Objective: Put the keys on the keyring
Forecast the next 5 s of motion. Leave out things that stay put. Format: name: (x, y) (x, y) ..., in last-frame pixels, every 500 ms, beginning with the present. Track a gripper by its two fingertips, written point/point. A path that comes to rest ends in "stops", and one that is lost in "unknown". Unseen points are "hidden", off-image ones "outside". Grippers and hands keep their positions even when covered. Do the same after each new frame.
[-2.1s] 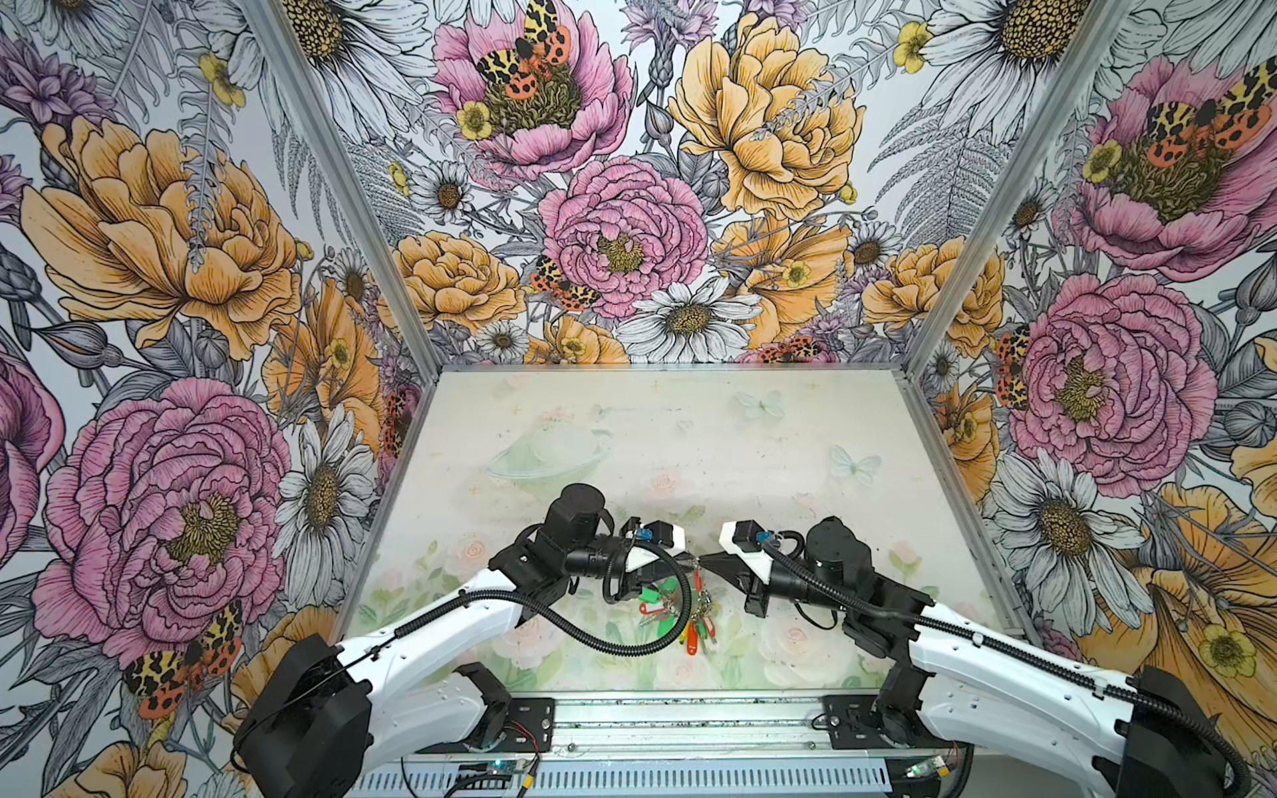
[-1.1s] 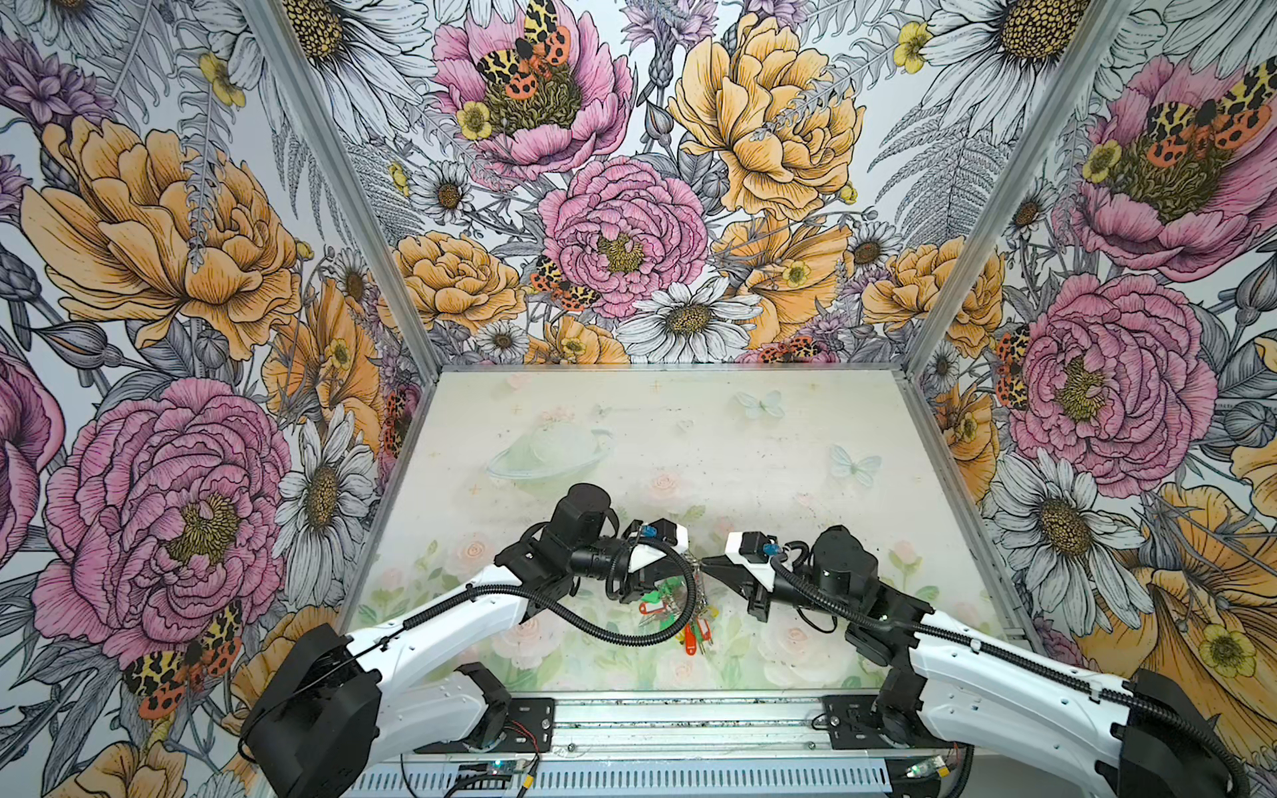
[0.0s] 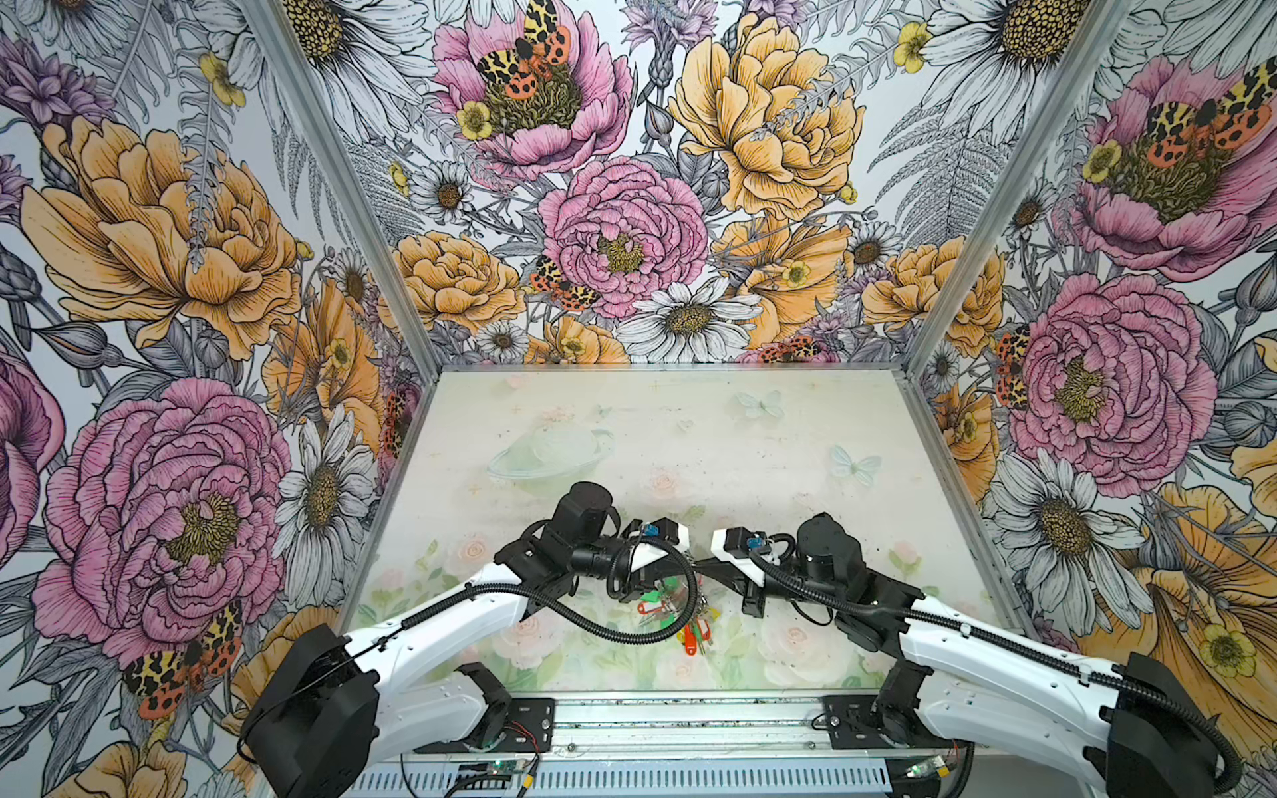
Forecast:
robot's right gripper: (694, 567)/(694, 566) (698, 552)/(699, 552) (697, 547)/(698, 546) (694, 546)/(694, 545) (696, 536)/(696, 536) (700, 535)/(700, 535) (699, 553)/(706, 544) (702, 567)/(707, 552) (698, 584)/(701, 570) (695, 583)/(697, 576) (695, 580)/(695, 579)

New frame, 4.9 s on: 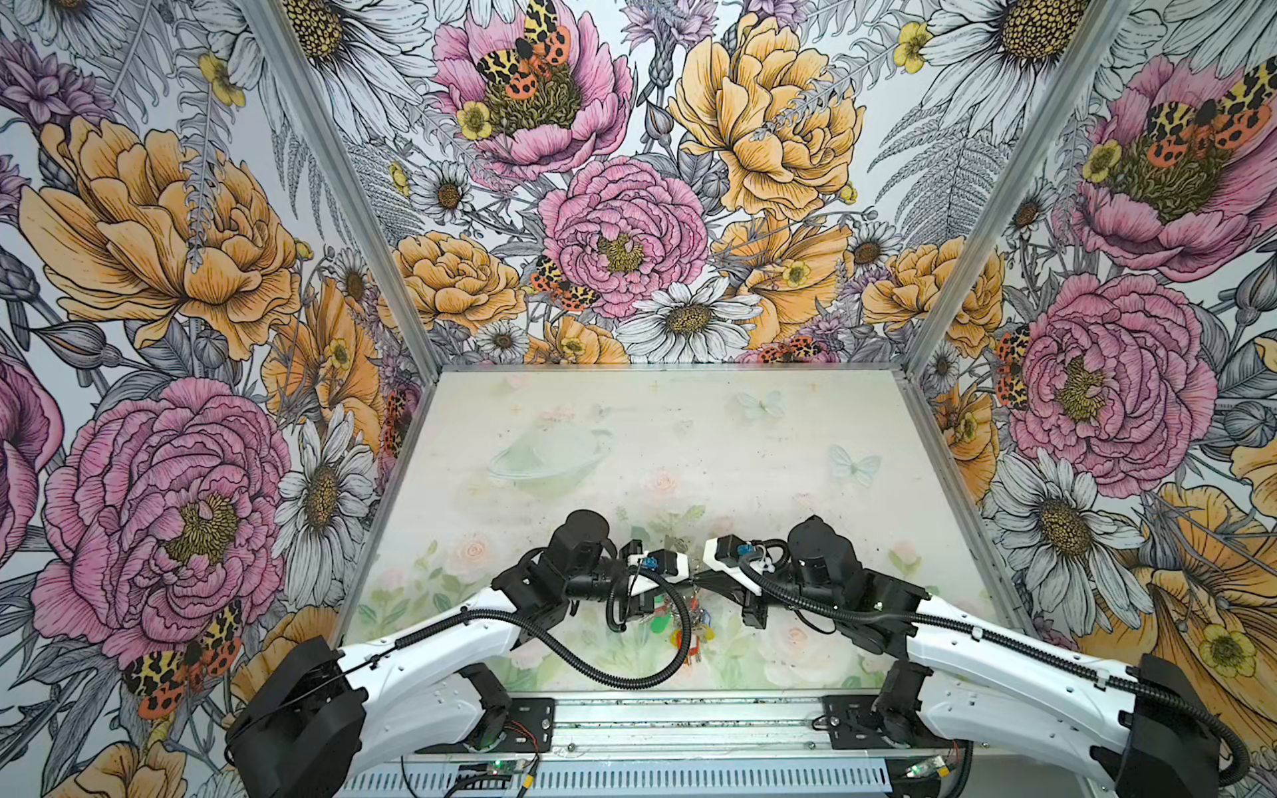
large metal keyring with tagged keys: (678, 585) (680, 583) (678, 573) (678, 567) (678, 564) (677, 557) (681, 552) (688, 552) (695, 551) (698, 554) (692, 534)
key with red tag: (694, 581) (696, 575) (694, 571) (700, 570) (704, 571) (702, 556) (705, 544) (715, 539) (726, 534) (730, 534) (724, 522)
robot's left gripper: (691, 584)/(691, 585) (692, 579)/(692, 580) (689, 565)/(689, 566) (685, 547)/(686, 547) (685, 535)/(685, 535) (687, 528)/(687, 529) (650, 487)/(669, 503) (632, 510)/(652, 526) (660, 531)/(668, 545) (669, 548)/(670, 549) (669, 537)/(670, 537)
robot's right gripper: (694, 581)/(695, 580) (699, 570)/(700, 569) (696, 554)/(697, 552) (712, 543)/(731, 520) (689, 574)/(709, 550) (684, 544)/(687, 541) (696, 532)/(698, 530) (699, 540)/(700, 538) (712, 542)/(713, 540) (715, 547)/(716, 544) (730, 529)/(748, 509)

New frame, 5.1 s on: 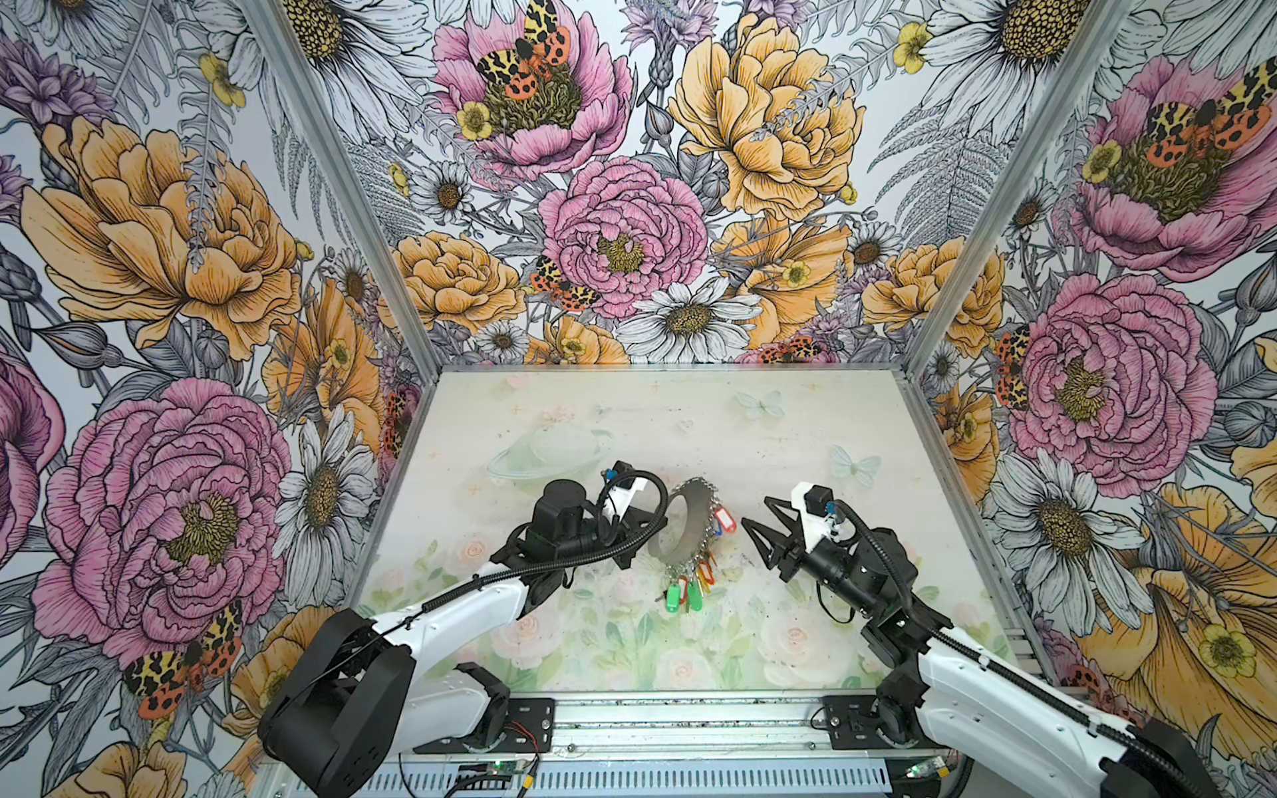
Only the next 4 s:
large metal keyring with tagged keys: (690, 529) (597, 455) (620, 465) (638, 493) stops
key with red tag: (722, 519) (607, 475) hidden (660, 455) stops
robot's left gripper: (665, 520)/(665, 520) (599, 432)/(600, 432) (584, 459)/(585, 460) (656, 488)/(659, 492) (674, 522)/(689, 537) (508, 489)/(560, 489) (478, 478)/(528, 473) (473, 464)/(523, 456) (473, 462)/(523, 455)
robot's right gripper: (743, 519)/(764, 500) (780, 505)/(808, 497) (782, 508)/(811, 499) (782, 509)/(810, 500) (794, 505)/(824, 500) (817, 481)/(858, 479) (834, 465)/(875, 467) stops

